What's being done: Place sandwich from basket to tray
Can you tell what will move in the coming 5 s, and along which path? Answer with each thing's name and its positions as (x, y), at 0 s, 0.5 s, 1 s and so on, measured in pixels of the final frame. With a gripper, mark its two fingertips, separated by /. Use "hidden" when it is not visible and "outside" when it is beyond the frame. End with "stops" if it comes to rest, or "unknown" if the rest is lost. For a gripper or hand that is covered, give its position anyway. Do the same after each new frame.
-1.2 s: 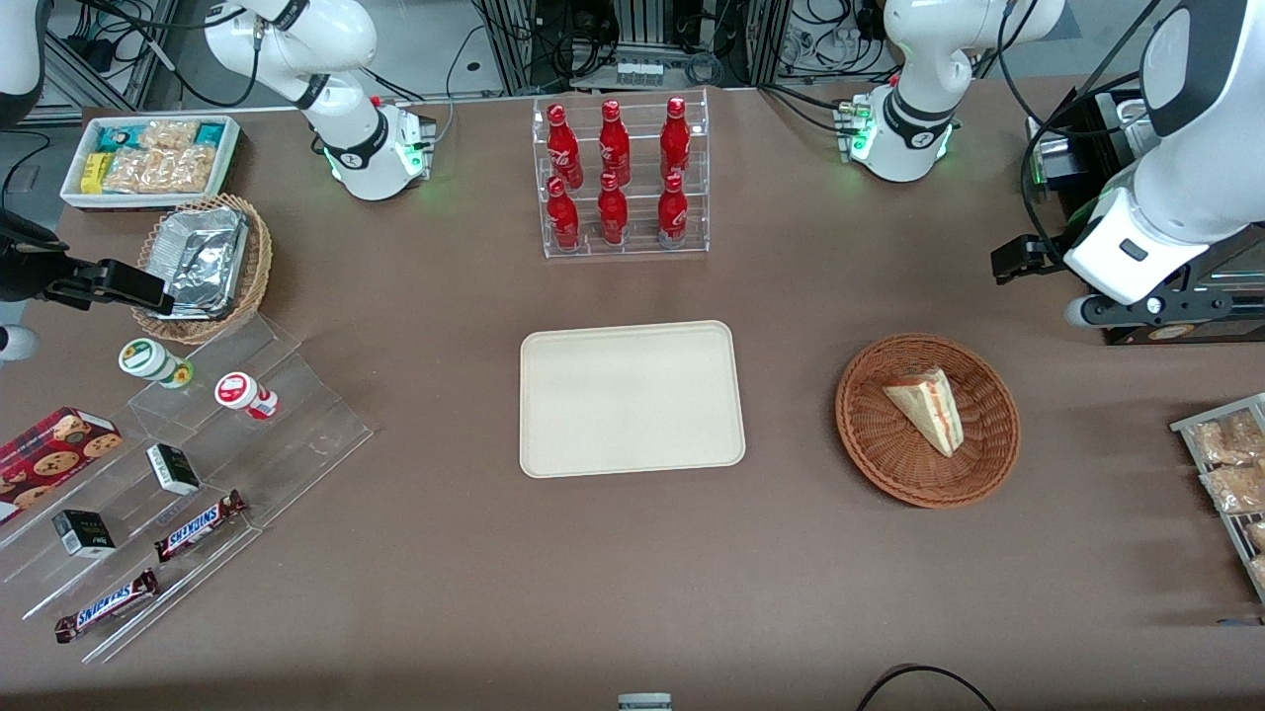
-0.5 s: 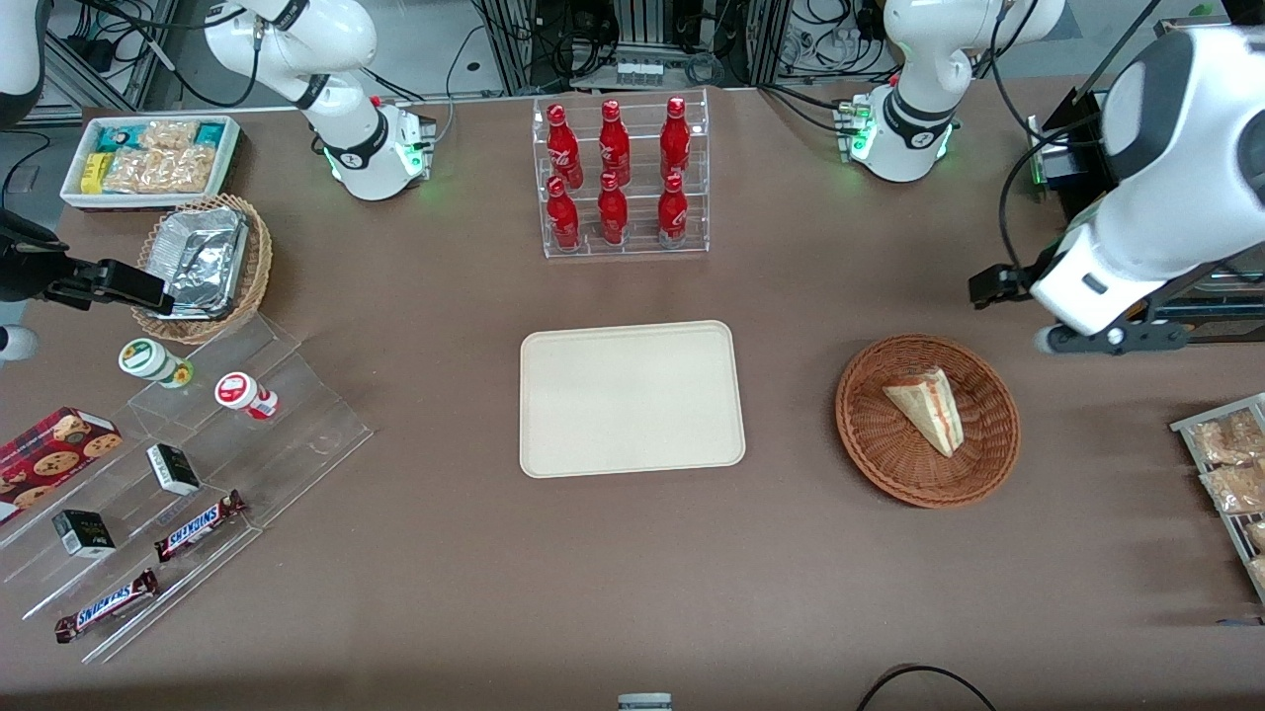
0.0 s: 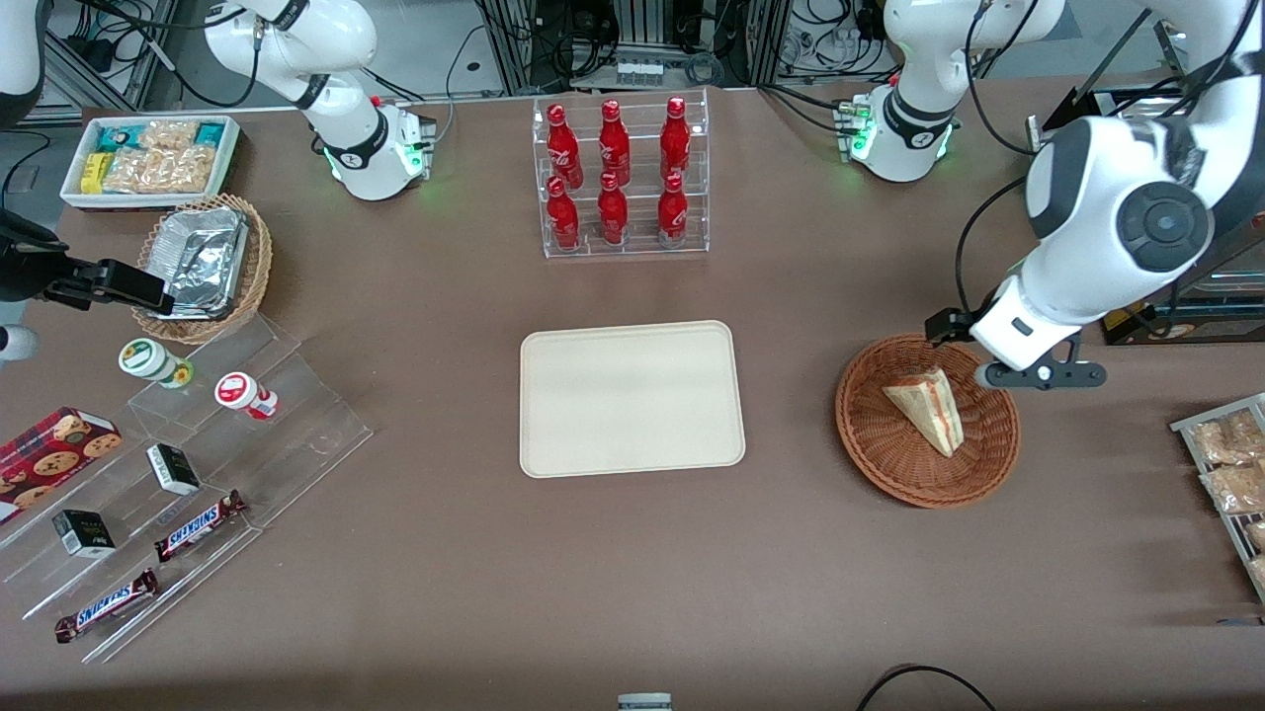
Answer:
triangular sandwich: (929, 409) (929, 409) (929, 409) (929, 409) (929, 409) (929, 409) (930, 408) (920, 406) (884, 409) (778, 411) (688, 403)
gripper: (938, 342)/(1004, 342) (922, 361)/(982, 360) (928, 379)/(981, 365) (921, 398)/(963, 369) (916, 396)/(958, 368) (908, 405)/(949, 377) (909, 402)/(936, 384) (927, 387)/(940, 379) (880, 387)/(889, 384) (769, 379)/(778, 378) (674, 377)/(683, 376)

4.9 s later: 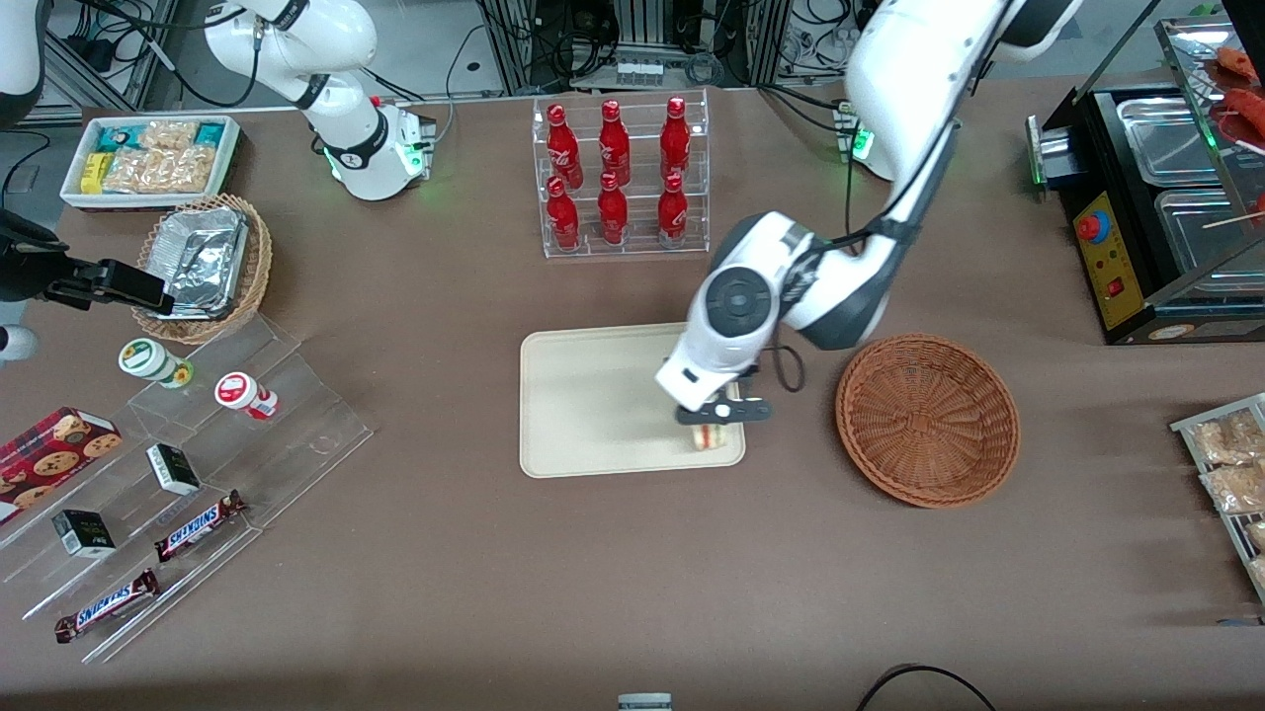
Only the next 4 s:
triangular sandwich: (706, 407) (644, 394) stops
gripper: (700, 379)/(709, 379) (634, 369)/(642, 369) (633, 370)/(642, 369) (631, 373)/(647, 371) (614, 375)/(669, 366) (692, 373)/(755, 366) (806, 361)/(873, 364) (924, 317)/(996, 330) (970, 260)/(1047, 273)

